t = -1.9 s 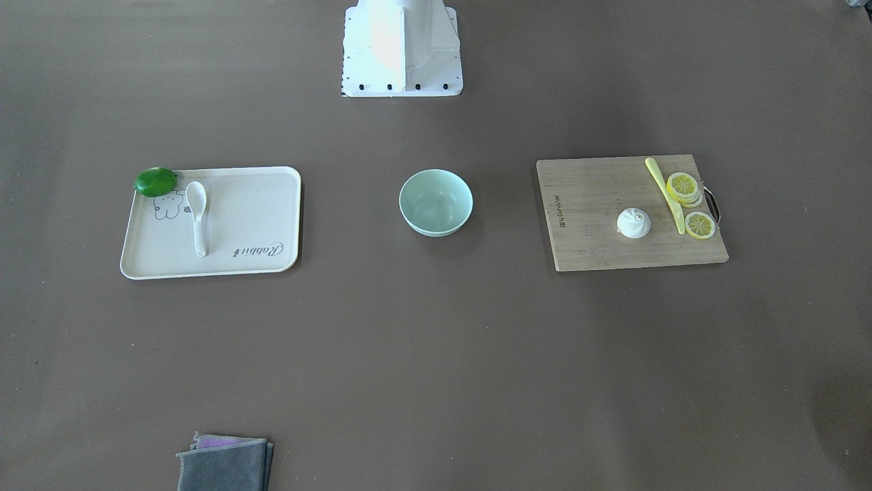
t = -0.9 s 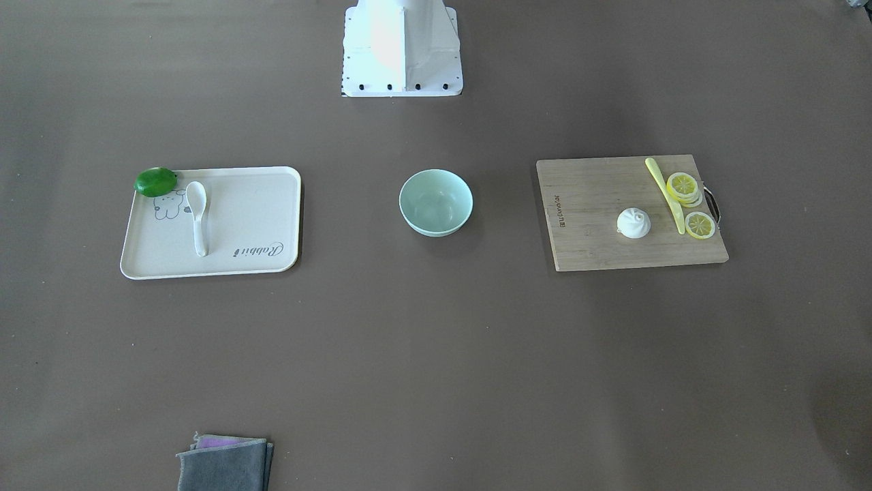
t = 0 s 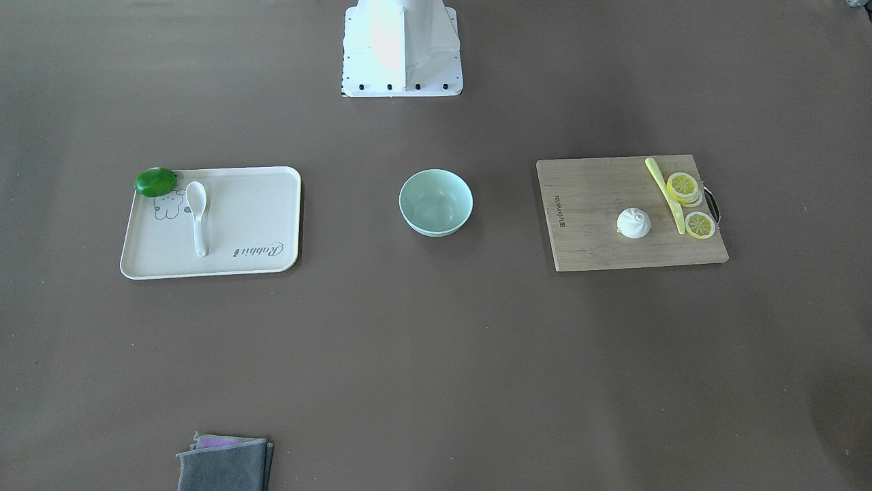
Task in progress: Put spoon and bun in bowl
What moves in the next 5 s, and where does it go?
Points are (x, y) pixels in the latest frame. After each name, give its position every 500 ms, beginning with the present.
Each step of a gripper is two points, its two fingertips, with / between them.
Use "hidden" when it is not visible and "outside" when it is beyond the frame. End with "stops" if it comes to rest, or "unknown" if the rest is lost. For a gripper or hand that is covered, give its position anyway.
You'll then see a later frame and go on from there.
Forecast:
robot's left gripper: outside outside outside outside outside outside outside outside/(861, 170) (833, 217)/(778, 191) (736, 235)/(687, 213) (692, 234)/(647, 213)
robot's right gripper: outside outside outside outside outside outside outside outside (52, 223)/outside (117, 224)/(63, 251) (185, 222)/(136, 245)

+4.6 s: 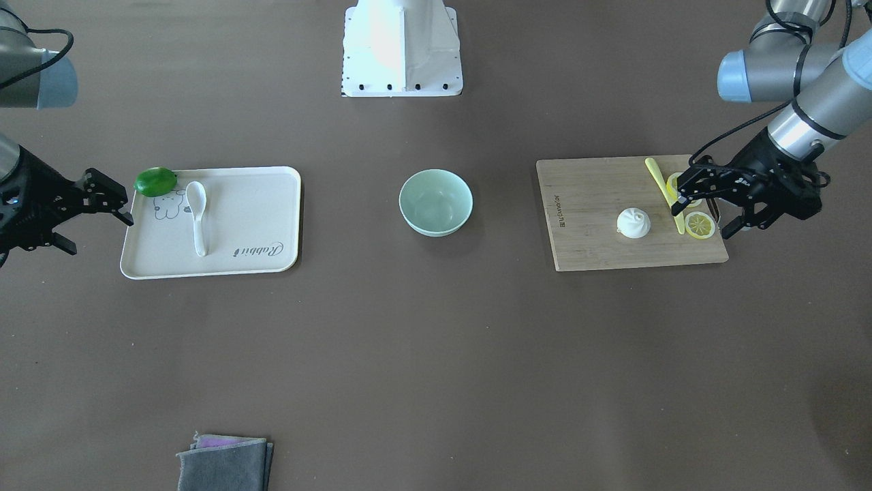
white spoon: (198, 215) (198, 215) (198, 215) (197, 215) (196, 214) (200, 213) (237, 211) (273, 209) (306, 206) (339, 204) (379, 200)
white bun: (634, 222) (634, 222) (634, 222) (634, 222) (634, 222) (634, 222) (634, 222) (633, 223) (631, 223) (630, 224) (618, 231)
robot's left gripper: (723, 235)/(675, 213) (691, 235)/(646, 213) (690, 236)/(644, 214) (688, 239)/(642, 217) (687, 240)/(641, 217) (686, 241)/(641, 219) (670, 244)/(625, 222) (656, 234)/(613, 214) (659, 226)/(620, 207) (642, 224)/(624, 215) (626, 227)/(619, 224)
robot's right gripper: (129, 223)/(76, 250) (194, 222)/(145, 244) (216, 228)/(170, 244) (212, 235)/(184, 243) (204, 238)/(195, 240) (204, 234)/(195, 237) (231, 235)/(222, 237) (294, 228)/(285, 230) (337, 227)/(327, 229) (349, 228)/(339, 230) (387, 227)/(377, 229)

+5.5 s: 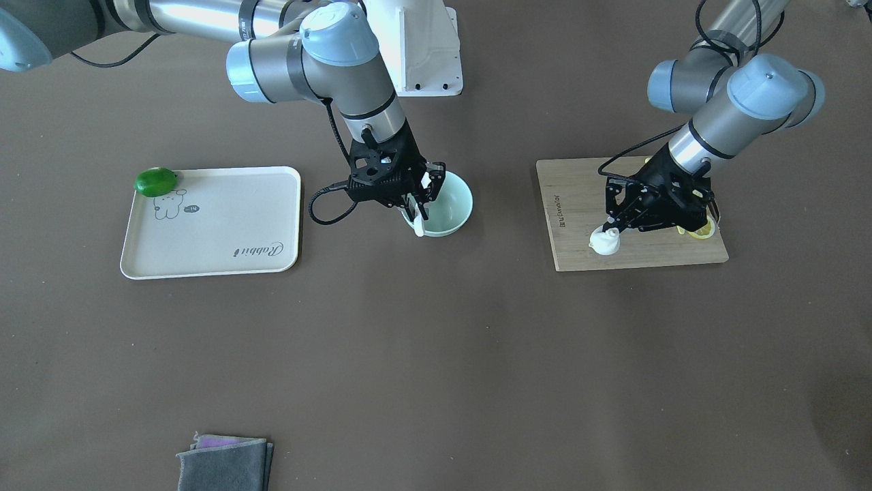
white spoon: (421, 195) (436, 193) (435, 212) (433, 221) stops
white bun: (604, 240) (602, 241) (598, 243) (553, 239) (482, 216) (443, 196) stops
robot's left gripper: (610, 235)/(606, 232) (608, 235)/(603, 232) (606, 236)/(601, 233) (571, 239)/(566, 236) (475, 207)/(470, 204) (441, 182)/(437, 180) (454, 184)/(423, 169) (470, 191)/(428, 171) (586, 233)/(542, 208) (786, 242)/(731, 218) outside/(841, 200)
robot's right gripper: (426, 219)/(416, 220) (441, 211)/(432, 212) (443, 214)/(422, 216) (441, 211)/(391, 218) (340, 221)/(288, 231) (273, 225)/(221, 236) (247, 223)/(195, 234) (205, 228)/(151, 240) (69, 240)/(9, 255) outside outside

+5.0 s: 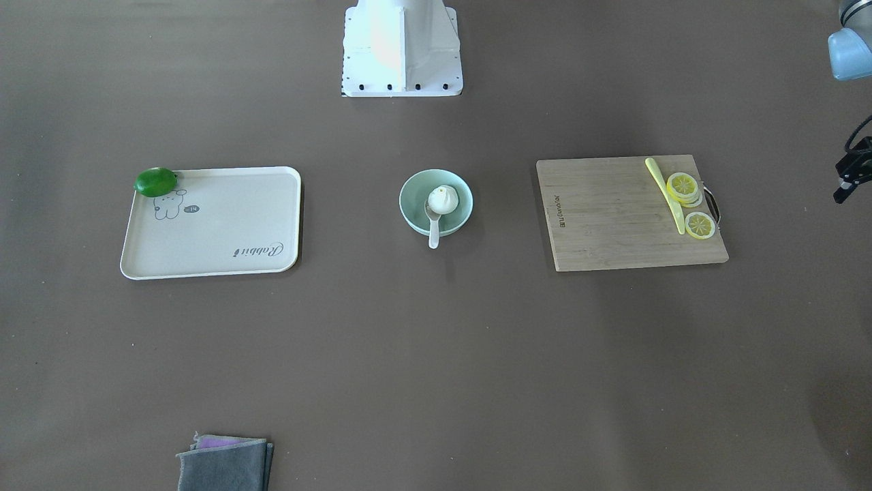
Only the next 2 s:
robot's left gripper: outside/(840, 200) outside/(870, 197) outside outside outside

